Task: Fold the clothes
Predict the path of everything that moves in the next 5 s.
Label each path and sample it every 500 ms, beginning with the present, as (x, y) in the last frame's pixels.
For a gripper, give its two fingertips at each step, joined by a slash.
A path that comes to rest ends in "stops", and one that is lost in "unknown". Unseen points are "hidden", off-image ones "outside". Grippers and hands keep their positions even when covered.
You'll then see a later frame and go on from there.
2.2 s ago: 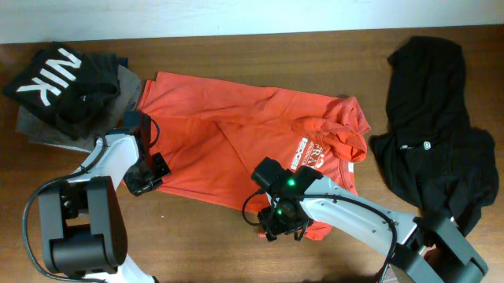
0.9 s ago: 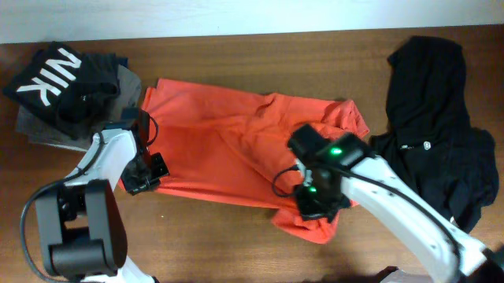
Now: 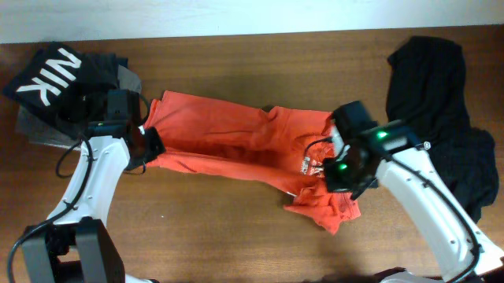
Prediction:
red t-shirt with white lettering: (255, 151) (272, 144) (278, 145) stops
robot's left gripper: (149, 154)/(149, 154) (166, 108)/(166, 108) (180, 110)/(180, 110) (176, 111)/(176, 111) (176, 114)/(176, 114) (176, 114)/(176, 114) (176, 115)/(176, 115) (176, 115)/(176, 115) (175, 115)/(175, 115) (175, 115)/(175, 115) (172, 121)/(177, 120)
robot's right gripper: (335, 186)/(335, 186) (347, 159)/(347, 159) (354, 151)/(354, 151) (330, 159)/(351, 156) (311, 181)/(331, 174) (309, 186)/(327, 176) (322, 177)/(322, 177) (351, 141)/(351, 141) (358, 158)/(358, 158) (366, 126)/(367, 126) (357, 131)/(366, 132)

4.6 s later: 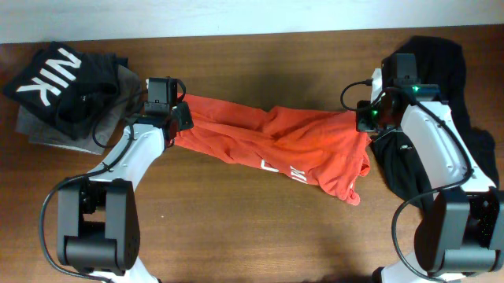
red t-shirt with white lettering: (280, 143) (278, 143) (276, 143) (274, 142) (274, 142) (277, 143) (270, 142) (255, 140) (260, 141) (270, 143) (274, 145)
robot's left gripper: (175, 115)/(175, 115) (169, 122)/(178, 121) (150, 102)/(178, 105) (149, 119)/(172, 119) (147, 119)/(171, 120) (164, 118)/(178, 120) (168, 122)/(168, 122) (144, 113)/(144, 113) (173, 115)/(174, 115) (229, 126)/(231, 127) (240, 125)/(254, 134)
robot's right gripper: (367, 123)/(367, 123) (353, 133)/(373, 134) (347, 126)/(375, 127) (343, 126)/(372, 126) (342, 126)/(371, 126) (342, 126)/(371, 126) (342, 127)/(371, 128) (329, 143)/(329, 143) (320, 165)/(321, 165) stops

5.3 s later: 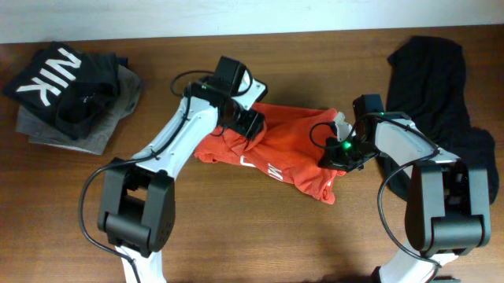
red t-shirt with white lettering: (274, 145) (274, 145) (274, 145) (274, 145) (274, 145) (274, 145) (274, 145) (274, 145) (295, 149) (299, 148) (286, 146)
robot's left gripper: (241, 116)/(262, 127) (212, 110)/(225, 113) (222, 127)/(222, 127) (250, 127)/(250, 127) (269, 123)/(269, 123) (225, 90)/(244, 96) (174, 78)/(197, 84) (166, 78)/(190, 83) (161, 80)/(185, 85) stops
robot's right gripper: (320, 165)/(320, 165) (320, 165)/(320, 165) (320, 165)/(320, 165) (320, 165)/(321, 165) (324, 164)/(324, 164) (327, 150)/(349, 154) (331, 154)/(353, 160) (340, 163)/(341, 163) (364, 169)/(364, 169) (348, 130)/(348, 130) (262, 118)/(262, 118)

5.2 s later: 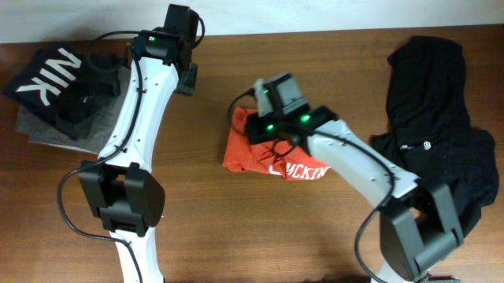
red t-shirt with white lettering: (281, 145) (278, 145) (278, 145) (278, 145) (264, 145) (251, 146) (251, 149) (251, 150) (253, 150) (254, 149) (249, 143)
robot's left gripper: (157, 80)/(181, 85) (156, 79)/(181, 84) (156, 76)/(181, 81) (156, 76)/(181, 81) (148, 75)/(172, 79) (133, 77)/(158, 78) (130, 77)/(155, 78) (141, 77)/(165, 79) (151, 77)/(174, 80) stops
robot's right gripper: (245, 128)/(245, 128) (250, 147)/(270, 144) (309, 132)/(333, 137) (315, 144)/(316, 144) (302, 133)/(302, 133) (226, 146)/(227, 146) (225, 164)/(239, 159) (245, 119)/(269, 113) (266, 128)/(277, 127) (283, 152)/(284, 152) (264, 114)/(264, 114)

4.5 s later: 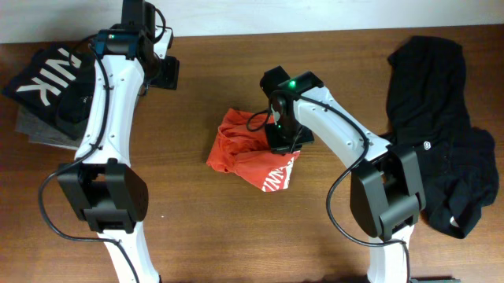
red t-shirt with white lettering: (254, 149) (249, 143) (243, 136) (237, 130) (237, 128) (237, 127) (237, 127) (237, 127) (237, 127) (232, 127) (223, 130)
robot's left gripper: (151, 77)/(175, 80) (151, 74)/(174, 77) (151, 74)/(175, 77) (154, 74)/(177, 78) (178, 76)/(197, 84) (227, 93)/(241, 104) (243, 93)/(253, 102) (245, 96)/(253, 103) (247, 102)/(247, 102) (207, 95)/(207, 95) (187, 139)/(187, 139)
robot's right gripper: (283, 152)/(283, 152) (262, 110)/(262, 110) (237, 93)/(237, 93) (252, 124)/(252, 124) (261, 119)/(281, 117) (293, 101)/(314, 103) stops

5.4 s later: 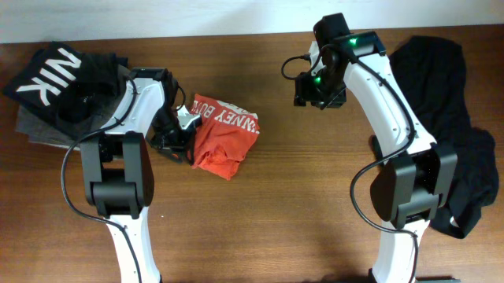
red t-shirt with white lettering: (217, 135) (216, 135) (216, 135) (216, 135) (216, 135) (216, 135) (218, 134) (208, 119) (151, 52) (68, 47) (50, 69)
robot's left gripper: (182, 162)/(195, 163) (161, 143)/(195, 145) (177, 124)/(215, 127) (206, 140)/(240, 131) (211, 160)/(236, 142) (200, 167)/(221, 148) (210, 155)/(210, 154) (196, 132)/(197, 131) (138, 66)/(140, 66) (54, 66)/(57, 65) (47, 75)/(48, 73)
robot's right gripper: (296, 103)/(316, 104) (296, 102)/(317, 102) (311, 95)/(336, 97) (323, 91)/(349, 95) (322, 91)/(350, 94) (322, 91)/(351, 94) (322, 91)/(351, 94) (323, 92)/(351, 95) stops

